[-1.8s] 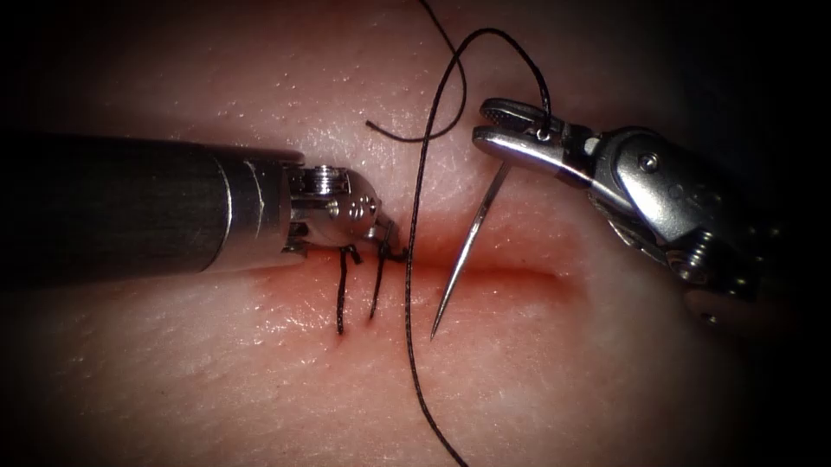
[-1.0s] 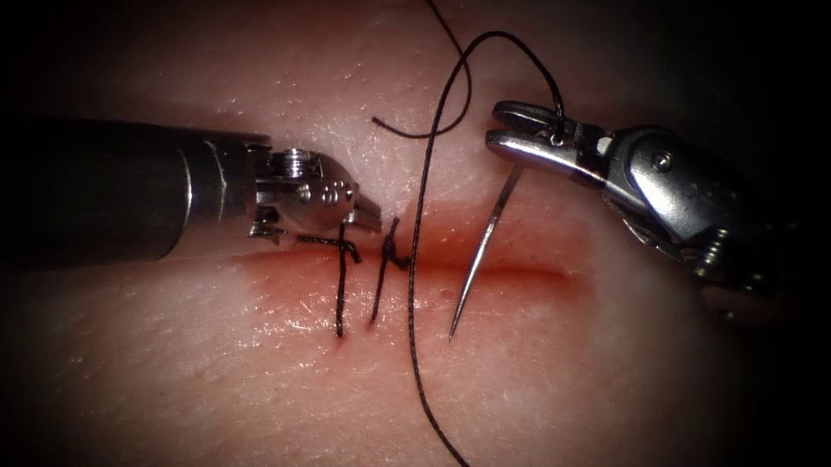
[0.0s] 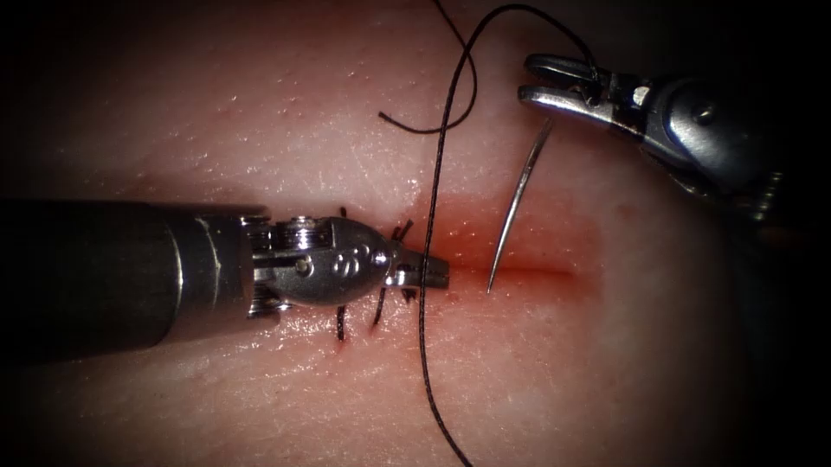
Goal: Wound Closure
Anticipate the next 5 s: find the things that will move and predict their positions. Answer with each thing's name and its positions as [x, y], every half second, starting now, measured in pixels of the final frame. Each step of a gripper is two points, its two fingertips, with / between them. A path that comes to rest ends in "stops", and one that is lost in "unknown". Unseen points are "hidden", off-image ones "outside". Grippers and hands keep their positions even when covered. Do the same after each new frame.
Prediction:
curved suture needle: [536, 169] [535, 169] [510, 165] [491, 163] [490, 174] [481, 203] [472, 232] [465, 258] [459, 284] [476, 287] [492, 254]
black suture thread: [438, 174] [435, 175] [417, 184] [401, 193] [394, 200] [390, 212] [386, 225] [388, 231] [391, 235] [395, 234] [397, 221]
left gripper: [449, 267]/[448, 284] [453, 319]/[452, 336] [452, 331]/[451, 348] [451, 342]/[450, 358] [448, 345]/[445, 361] [445, 346]/[443, 362] [443, 347]/[441, 363] [442, 348]/[440, 364] [442, 349]/[440, 365] [445, 347]/[443, 363] [449, 341]/[446, 357]
right gripper: [526, 62]/[519, 93] [525, 62]/[519, 93] [499, 77]/[493, 107] [477, 91]/[470, 120] [470, 106]/[463, 133] [455, 138]/[449, 164] [441, 169]/[435, 195] [434, 198]/[428, 223] [430, 227]/[422, 251] [444, 231]/[436, 254] [457, 199]/[451, 224]

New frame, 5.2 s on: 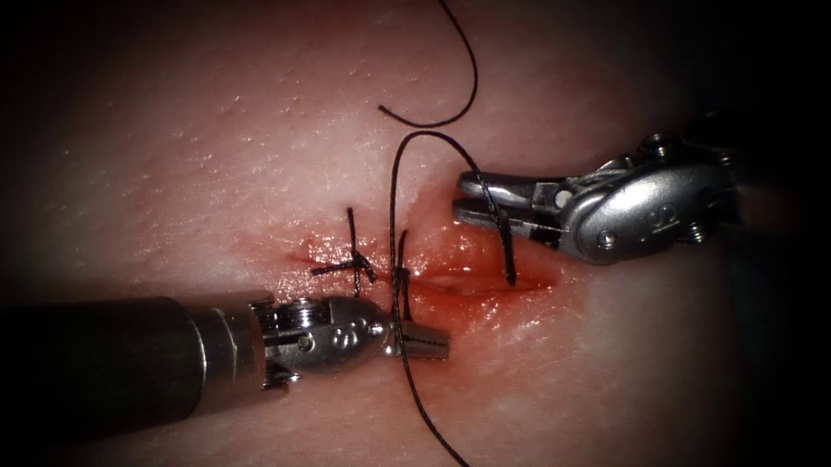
curved suture needle: [495, 236] [469, 188] [454, 138] [447, 101] [448, 120] [460, 142] [463, 161] [438, 210] [434, 239] [451, 243] [460, 202]
black suture thread: [396, 214] [379, 198] [369, 184] [364, 175] [365, 179] [365, 188] [363, 198] [366, 222] [367, 234] [364, 232] [358, 202]
right gripper: [458, 182]/[453, 208] [436, 131]/[432, 160] [425, 63]/[418, 90] [424, 7]/[415, 33] [425, 25]/[418, 53] [428, 54]/[423, 84] [426, 83]/[421, 111] [401, 142]/[396, 167] [399, 178]/[392, 203] [419, 185]/[410, 210] [430, 123]/[422, 150]

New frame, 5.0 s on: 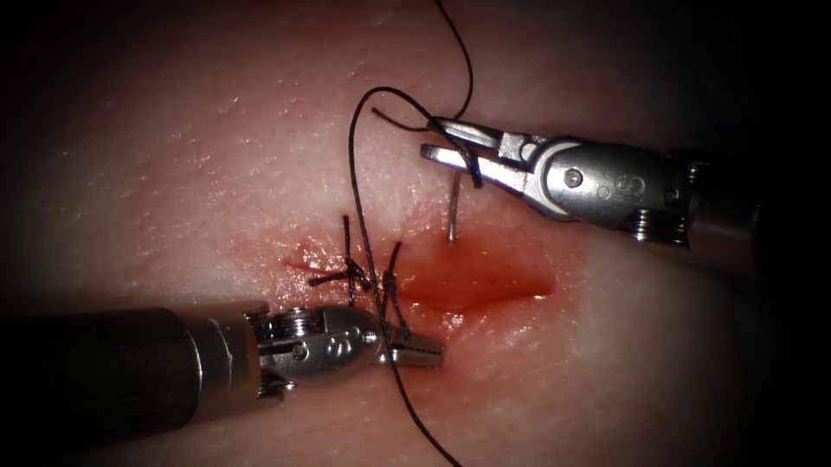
curved suture needle: [460, 202] [448, 188] [448, 204] [447, 219] [447, 236] [447, 250] [445, 263] [448, 266] [448, 283] stops
right gripper: [430, 123]/[422, 150] [413, 88]/[405, 112] [411, 99]/[403, 119] [408, 121]/[399, 139] [408, 148]/[400, 164] [409, 179]/[403, 192] [406, 221]/[403, 228] [410, 224]/[408, 232] [426, 191]/[416, 223] [480, 136]/[470, 182] [543, 112]/[530, 170]

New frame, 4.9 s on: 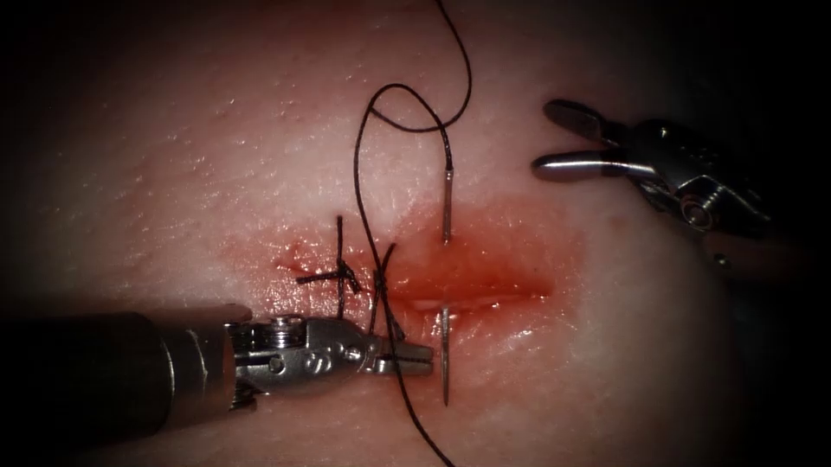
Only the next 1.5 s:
black suture thread: [360, 205] [368, 203] [377, 202] [382, 201]
left gripper: [432, 352]/[431, 370] [451, 334]/[446, 377] [469, 316]/[461, 385] [480, 305]/[470, 389]
right gripper: [545, 109]/[532, 167] [535, 122]/[521, 182] [524, 135]/[509, 196] [518, 143]/[503, 205]

